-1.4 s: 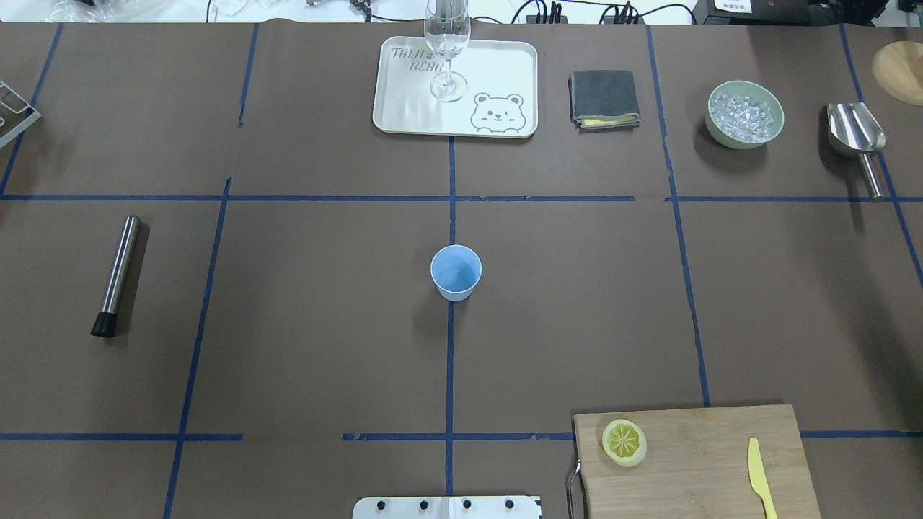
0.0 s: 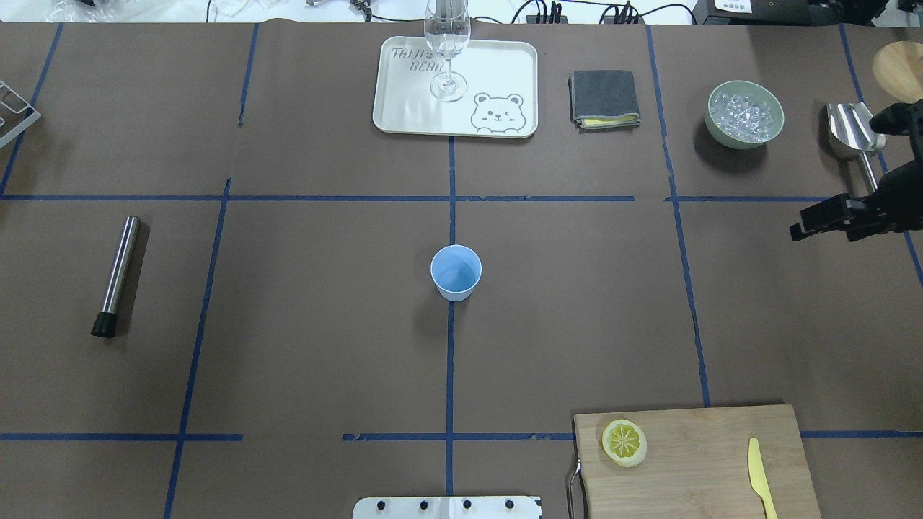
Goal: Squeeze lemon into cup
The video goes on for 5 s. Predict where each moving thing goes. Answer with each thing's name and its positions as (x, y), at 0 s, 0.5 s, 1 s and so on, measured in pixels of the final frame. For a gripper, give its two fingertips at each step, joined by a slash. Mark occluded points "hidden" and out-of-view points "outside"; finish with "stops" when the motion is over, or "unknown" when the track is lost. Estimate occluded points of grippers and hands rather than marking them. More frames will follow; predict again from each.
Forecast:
lemon slice: (623, 440) (623, 440) (623, 440) (623, 440) (623, 440) (623, 440) (623, 440) (623, 438) (623, 436) (629, 428) (630, 422)
robot's right gripper: (787, 240)/(840, 240) (664, 324)/(718, 329) (618, 405)/(674, 415) (611, 435)/(668, 445) (603, 442)/(660, 450) (598, 442)/(656, 451) (599, 441)/(656, 449) (602, 439)/(656, 447) (607, 433)/(652, 440) (614, 423)/(652, 430) (620, 417)/(651, 423)

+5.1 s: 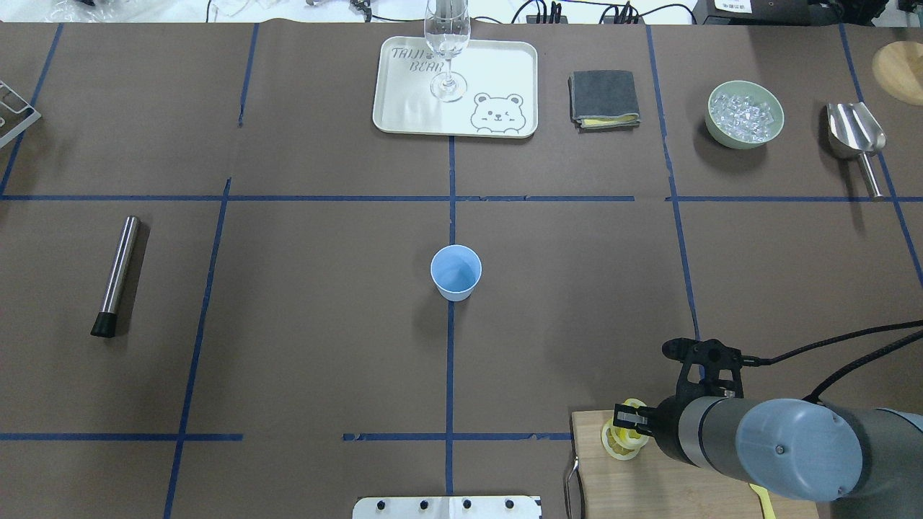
lemon slice: (630, 421) (603, 398) (576, 375) (549, 352) (484, 280) (460, 255) (456, 256) (456, 264) (456, 272) stops
robot's left gripper: outside outside outside outside outside outside outside outside outside (17, 221)/(68, 223) (90, 233)/(136, 236)
robot's right gripper: (621, 415)/(649, 421) (624, 406)/(649, 411) (591, 385)/(617, 391) (526, 328)/(554, 337) (473, 259)/(501, 270) (450, 237)/(478, 249) (447, 248)/(479, 261) (443, 259)/(484, 274) (472, 254)/(528, 274) (572, 250)/(632, 261) (604, 253)/(665, 260)

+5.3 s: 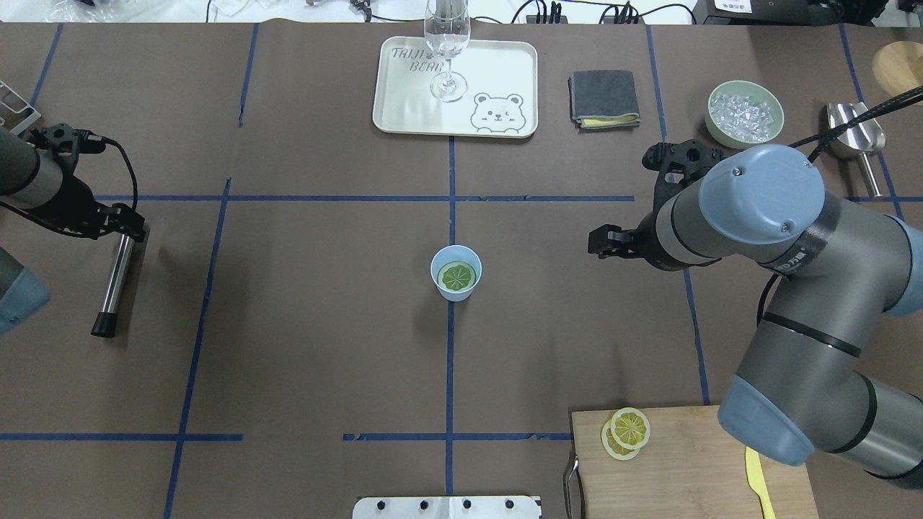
steel muddler with black tip: (117, 277) (140, 255) (166, 232) (242, 188) (341, 148) (408, 166) (432, 187) (440, 200) (448, 208) (451, 214) (455, 220)
robot's left gripper: (101, 239)/(140, 242) (120, 237)/(135, 239) (165, 190)/(182, 190) (248, 127)/(266, 126) (337, 101)/(356, 103) (397, 110)/(419, 113) (418, 154)/(438, 157) (430, 163)/(450, 167) (440, 178)/(459, 182) (442, 193)/(461, 197) (444, 200)/(462, 205)
robot's right gripper: (605, 253)/(666, 260) (606, 252)/(667, 259) (608, 244)/(670, 252) (621, 228)/(683, 239) (639, 218)/(701, 231) (674, 218)/(737, 230) (683, 221)/(746, 233) stops

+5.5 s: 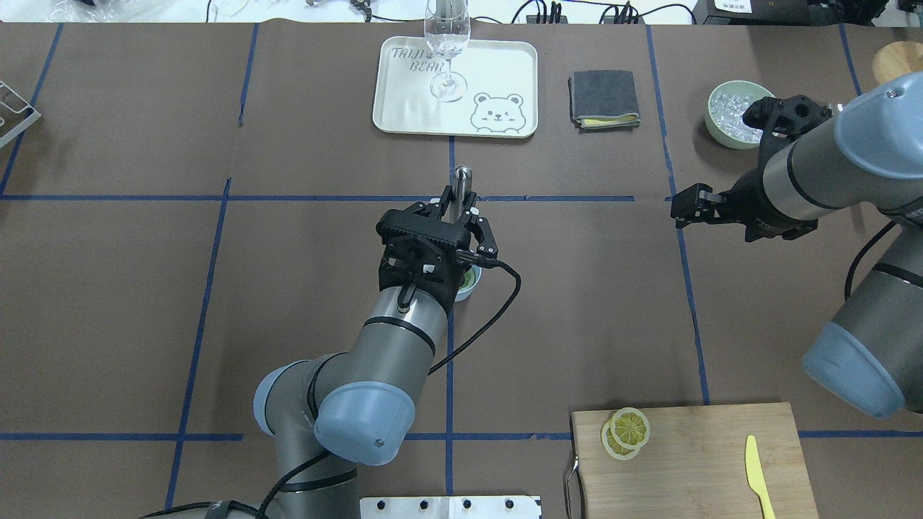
steel muddler with black tip: (459, 225) (439, 178) (330, 151) (221, 190) (121, 248) (101, 284) (104, 285) (110, 287) (117, 289) stops
robot's left gripper: (453, 192)/(472, 197) (436, 135)/(459, 141) (329, 113)/(348, 121) (217, 110)/(235, 116) (123, 206)/(141, 208) (96, 252)/(114, 252) (102, 254)/(119, 254) (111, 251)/(127, 251) (118, 254)/(134, 254) (107, 241)/(154, 244) (16, 192)/(73, 204)
robot's right gripper: (681, 223)/(745, 235) (681, 223)/(744, 235) (681, 223)/(745, 235) (680, 223)/(744, 235) (679, 223)/(742, 235) (679, 223)/(742, 234) (678, 223)/(741, 234) (678, 223)/(741, 234) (678, 222)/(741, 234) (679, 222)/(743, 234) (724, 212)/(788, 217)

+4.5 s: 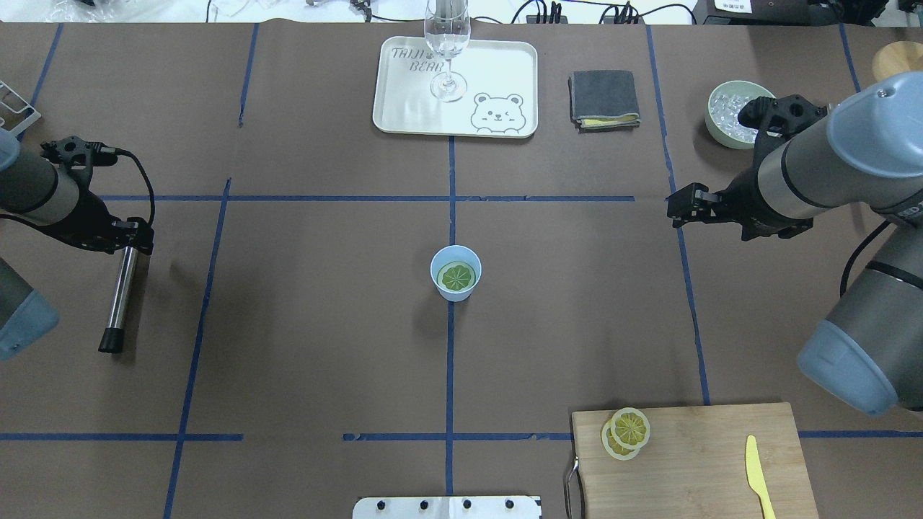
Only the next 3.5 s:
robot's left gripper: (107, 242)/(154, 244) (19, 193)/(75, 204) outside outside outside outside stops
robot's right gripper: (679, 222)/(743, 234) (722, 213)/(787, 218) (832, 188)/(896, 185) outside outside stops

